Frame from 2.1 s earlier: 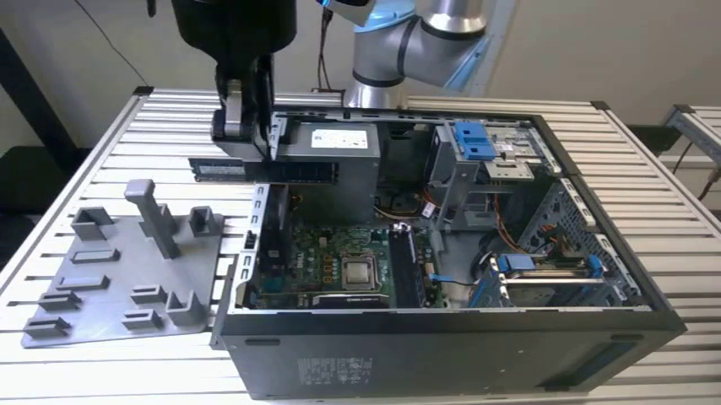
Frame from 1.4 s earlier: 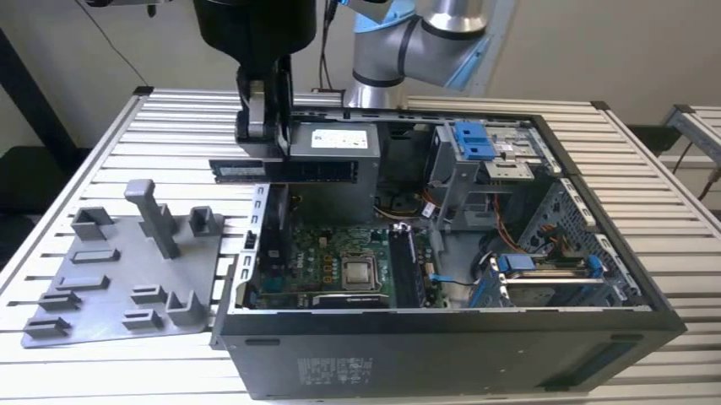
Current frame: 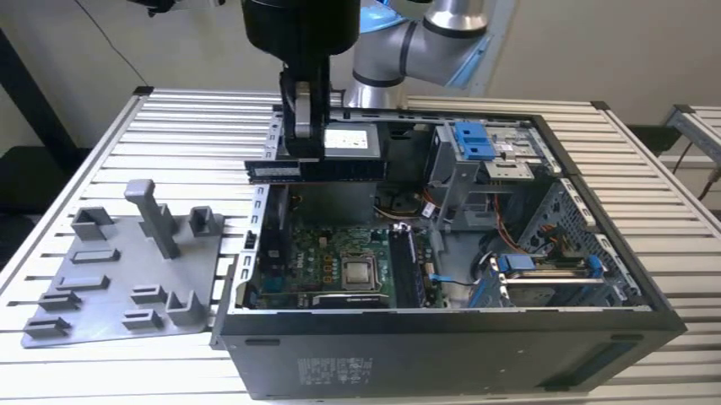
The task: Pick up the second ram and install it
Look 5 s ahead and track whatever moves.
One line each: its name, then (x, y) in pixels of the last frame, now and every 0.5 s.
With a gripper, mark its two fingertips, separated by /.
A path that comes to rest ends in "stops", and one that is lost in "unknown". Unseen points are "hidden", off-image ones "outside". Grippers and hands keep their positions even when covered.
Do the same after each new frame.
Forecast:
RAM stick with white label: (315, 171) (332, 171) (357, 171) (377, 171) (395, 172) (410, 172) (425, 172) (439, 172) (449, 172) (458, 172) (465, 172)
gripper: (308, 169)/(308, 172) (327, 169)/(327, 172) (346, 169)/(346, 172) (367, 169)/(367, 172) (385, 169)/(386, 172) (402, 168)/(402, 171) (415, 168)/(416, 171) (429, 168)/(430, 171) (444, 168)/(445, 171) (457, 168)/(458, 171) (459, 168)/(460, 171)

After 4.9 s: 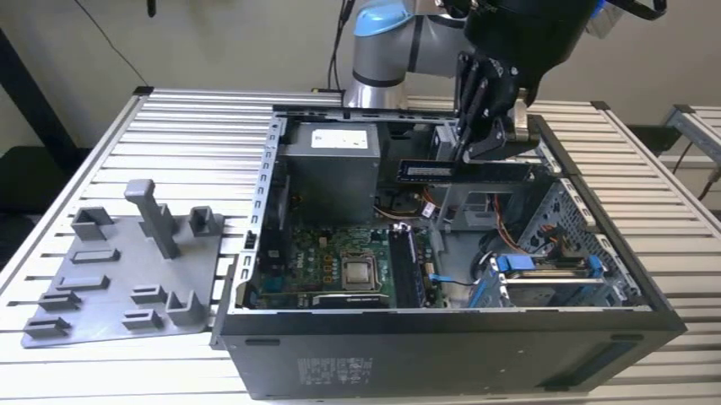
RAM stick with white label: (465, 172) (466, 172) (466, 171) (465, 168) (462, 159) (459, 152) (456, 145) (455, 142) stops
gripper: (458, 168)/(459, 171) (459, 168)/(461, 171) (460, 168)/(461, 171) (459, 166)/(460, 169) (456, 158)/(456, 161) (451, 148)/(452, 151) (448, 141)/(449, 144) (447, 137)/(448, 140) stops

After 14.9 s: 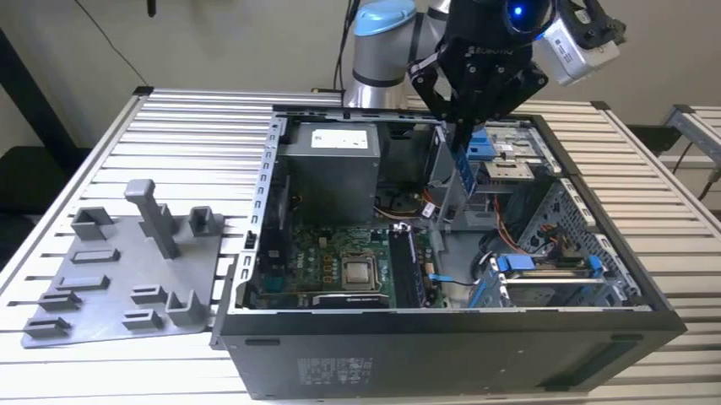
RAM stick with white label: (457, 151) (457, 151) (456, 153) (455, 155) (454, 156) (454, 159) (453, 163) (452, 167) (451, 171) (449, 174) (449, 178)
gripper: (457, 144)/(453, 144) (457, 145)/(454, 145) (457, 145)/(454, 145) (457, 146)/(453, 146) (454, 148)/(451, 148) (454, 151)/(450, 151) (453, 155)/(449, 155) (452, 158)/(448, 158) (451, 161)/(447, 161) (450, 164)/(446, 164) (449, 168)/(445, 168)

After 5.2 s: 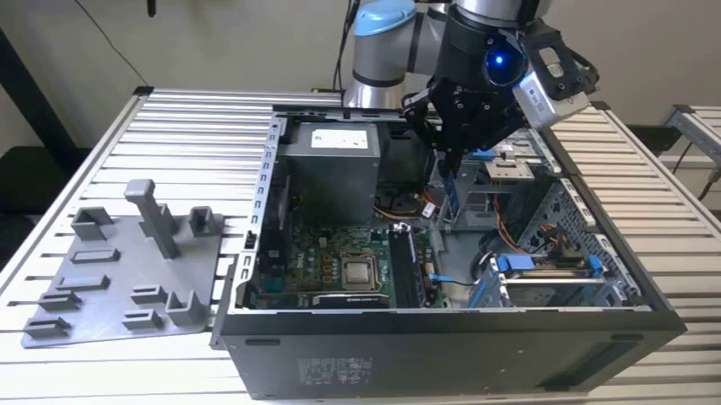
RAM stick with white label: (448, 180) (448, 183) (446, 187) (445, 190) (444, 193) (444, 196) (443, 200) (442, 203) (442, 205) stops
gripper: (449, 169)/(445, 169) (448, 172)/(444, 172) (447, 174)/(443, 174) (446, 177)/(443, 177) (446, 179)/(442, 179) (445, 182)/(441, 182) (444, 185)/(441, 185) (443, 187)/(440, 187) (443, 190)/(440, 190) stops

